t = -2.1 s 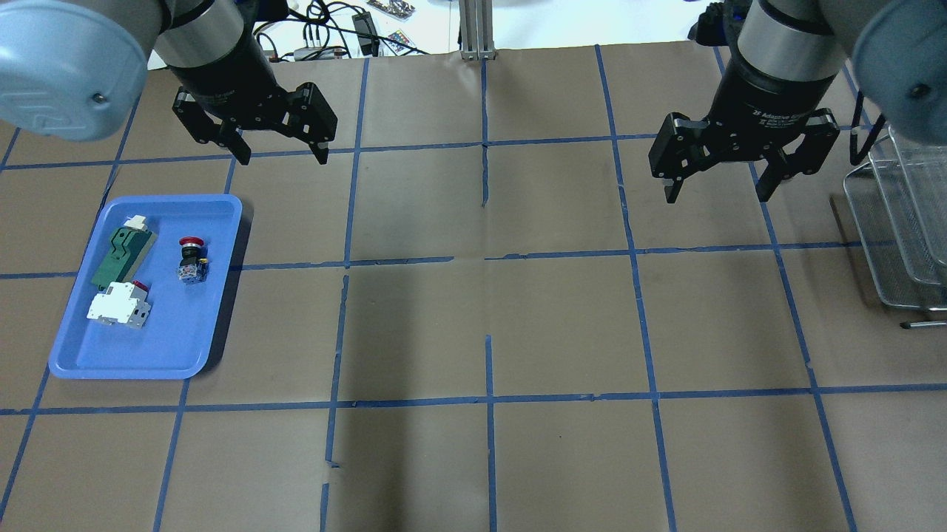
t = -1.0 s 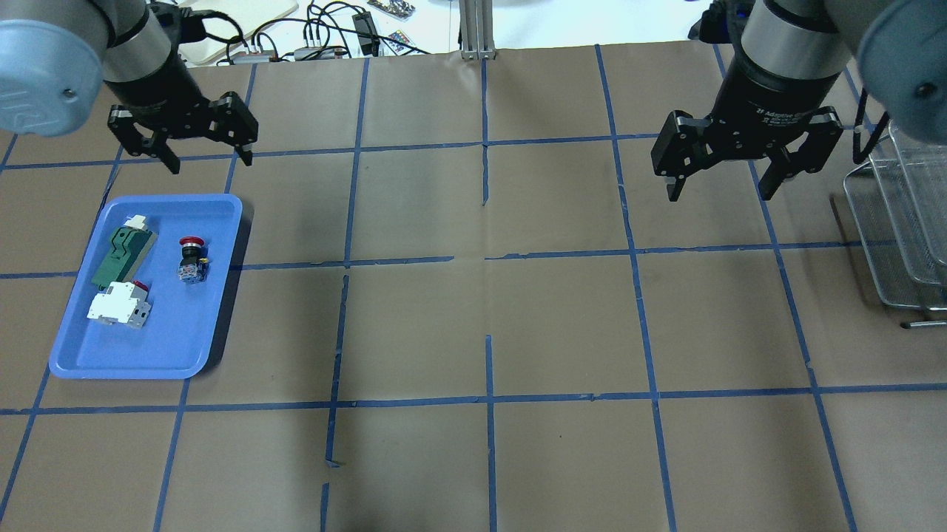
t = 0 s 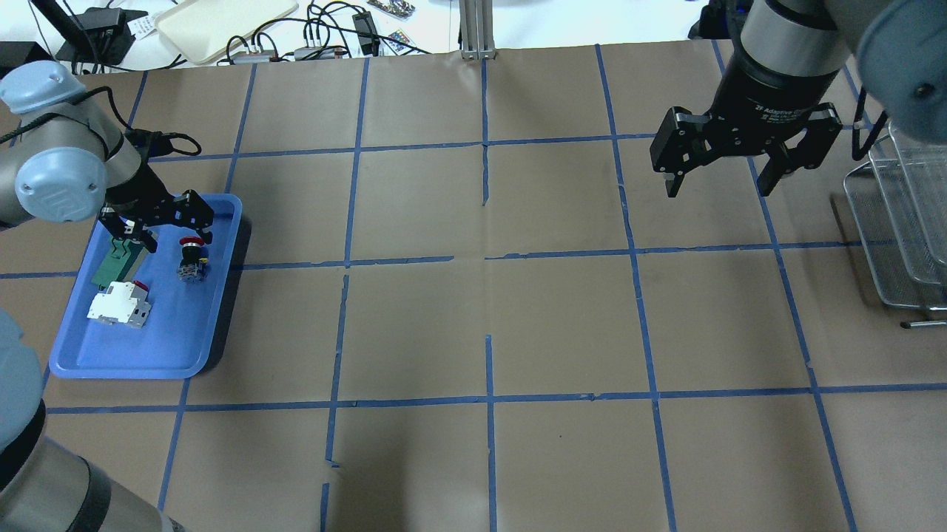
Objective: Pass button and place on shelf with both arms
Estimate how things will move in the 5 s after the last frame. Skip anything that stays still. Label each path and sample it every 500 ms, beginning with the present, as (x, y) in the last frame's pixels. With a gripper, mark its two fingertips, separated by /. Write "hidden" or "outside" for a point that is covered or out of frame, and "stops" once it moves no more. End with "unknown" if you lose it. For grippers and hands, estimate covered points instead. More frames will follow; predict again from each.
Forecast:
red-capped black push button: (191, 259) (191, 259) (191, 258) (185, 246) (196, 175) (291, 122) (404, 72) (496, 58) (547, 64) (571, 61) (596, 59)
robot's left gripper: (156, 248)/(207, 240) (172, 264)/(217, 256) (177, 271)/(208, 266) (176, 259)/(197, 257) (180, 184)/(198, 191) (269, 120)/(279, 137) (392, 72)/(398, 95) (493, 55)/(496, 83) (540, 68)/(542, 97) (558, 62)/(562, 92) (578, 63)/(582, 94)
robot's right gripper: (674, 191)/(759, 191) (673, 191)/(759, 191) (674, 190)/(759, 191) (675, 188)/(760, 190) (681, 178)/(767, 182) (701, 156)/(779, 185) (646, 141)/(704, 200) (621, 84)/(655, 162) (635, 34)/(652, 116) (637, 4)/(641, 84) outside/(619, 72)

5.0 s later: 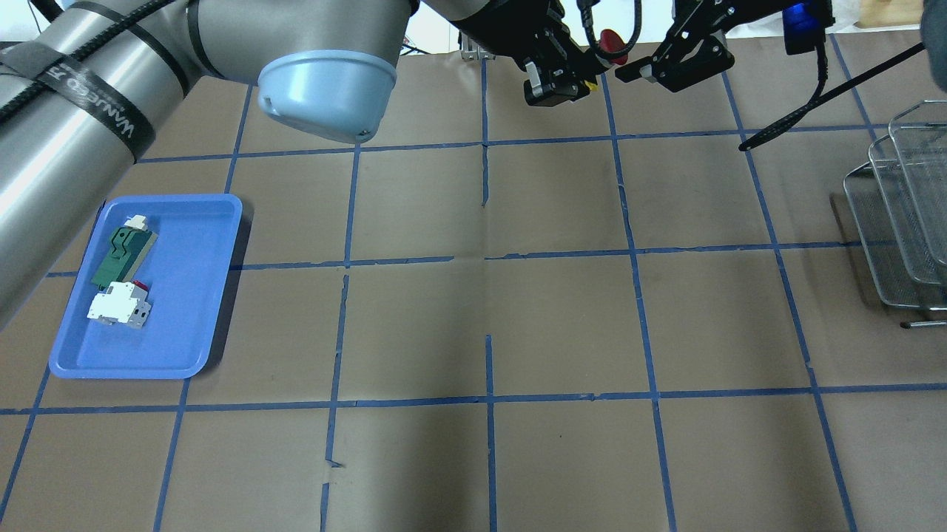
red-capped black push button: (596, 59) (597, 60) (598, 61) (598, 61) (597, 56) (593, 49) (592, 47) (645, 65) (704, 85) hidden hidden
robot's left gripper: (578, 63)/(582, 94) (580, 63)/(585, 93) (580, 62)/(584, 93) (580, 62)/(584, 93) (578, 61)/(583, 92) (579, 54)/(584, 88) (561, 27)/(572, 100) (493, 35)/(509, 102) (362, 54)/(387, 109) (274, 79)/(312, 125) (222, 107)/(283, 130)
robot's right gripper: outside/(619, 72) outside/(615, 76) (611, 14)/(610, 90) (598, 24)/(599, 96) (591, 38)/(591, 84) (587, 37)/(587, 71) (586, 35)/(586, 69) (627, 43)/(631, 74) (691, 76)/(705, 102) (831, 100)/(855, 116) outside

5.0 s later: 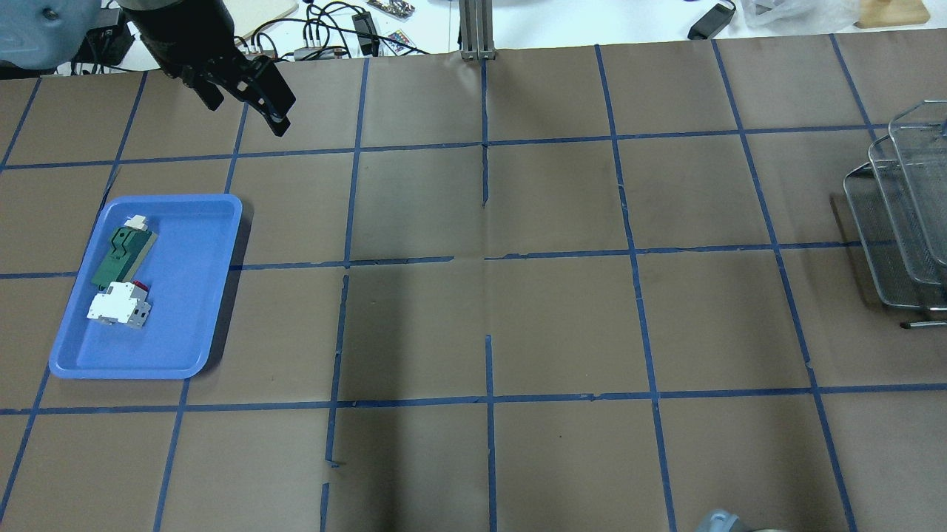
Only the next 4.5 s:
robot's left gripper: (222, 107)/(283, 130) (223, 124)/(296, 120) (230, 136)/(303, 129) (228, 136)/(301, 129) (226, 128)/(299, 121) stops
robot's right gripper: outside outside outside outside outside outside (835, 171)/(920, 180) (673, 204)/(756, 207) (650, 224)/(733, 226) (669, 209)/(753, 214)

